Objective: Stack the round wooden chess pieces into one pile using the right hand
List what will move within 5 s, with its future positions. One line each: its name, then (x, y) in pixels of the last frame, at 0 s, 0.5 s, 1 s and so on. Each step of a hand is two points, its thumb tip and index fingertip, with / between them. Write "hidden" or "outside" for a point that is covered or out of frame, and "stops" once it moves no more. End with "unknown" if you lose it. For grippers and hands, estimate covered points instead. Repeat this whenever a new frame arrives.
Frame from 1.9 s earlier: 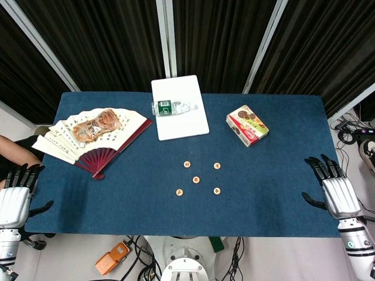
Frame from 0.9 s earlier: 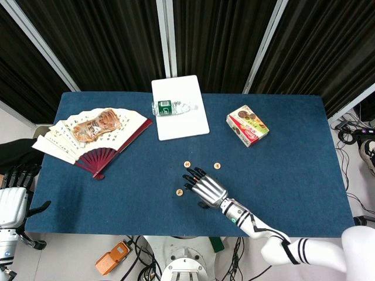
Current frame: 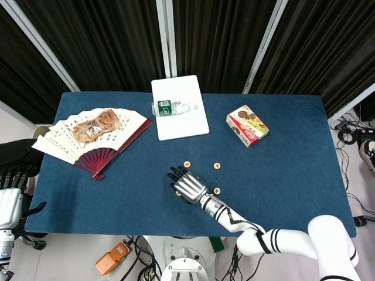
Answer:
round wooden chess piece: (179, 193) (187, 181) (195, 179) stops
round wooden chess piece: (217, 191) hidden hidden hidden hidden (217, 191) (217, 191) (216, 191) (213, 184) (205, 177) (197, 178)
right robot hand: (181, 196)/(173, 187) (189, 186)/(182, 176) (196, 183)/(190, 174) (197, 184)/(192, 174) (197, 184)/(192, 174) (211, 189)/(203, 175) (220, 194)/(211, 179) (219, 195)/(212, 183) (215, 188)/(209, 178) (206, 182)/(201, 172) (199, 182)/(194, 173)

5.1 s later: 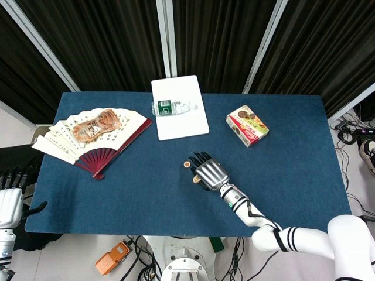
round wooden chess piece: hidden (217, 166) (217, 166) hidden (217, 166) (217, 165) (211, 168) (199, 176) (196, 178) stops
right robot hand: (199, 182)/(194, 173) (198, 183)/(193, 174) (197, 183)/(193, 174) (215, 172)/(209, 158) (222, 172)/(216, 158) (218, 170)/(213, 160) (213, 173)/(208, 163) (201, 181)/(195, 171) (198, 183)/(192, 173) (197, 183)/(192, 173) (197, 171)/(189, 160)

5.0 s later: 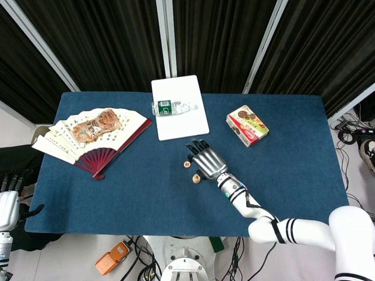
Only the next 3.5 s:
round wooden chess piece: (187, 164) (187, 164) (187, 164) (186, 164) (187, 161) (195, 173) (196, 177) (196, 177)
right robot hand: (197, 171)/(189, 160) (196, 164)/(184, 148) (191, 170)/(182, 156) (189, 169)/(182, 157) (189, 166)/(182, 155) (198, 178)/(188, 166) (199, 182)/(189, 171) (200, 182)/(189, 170)

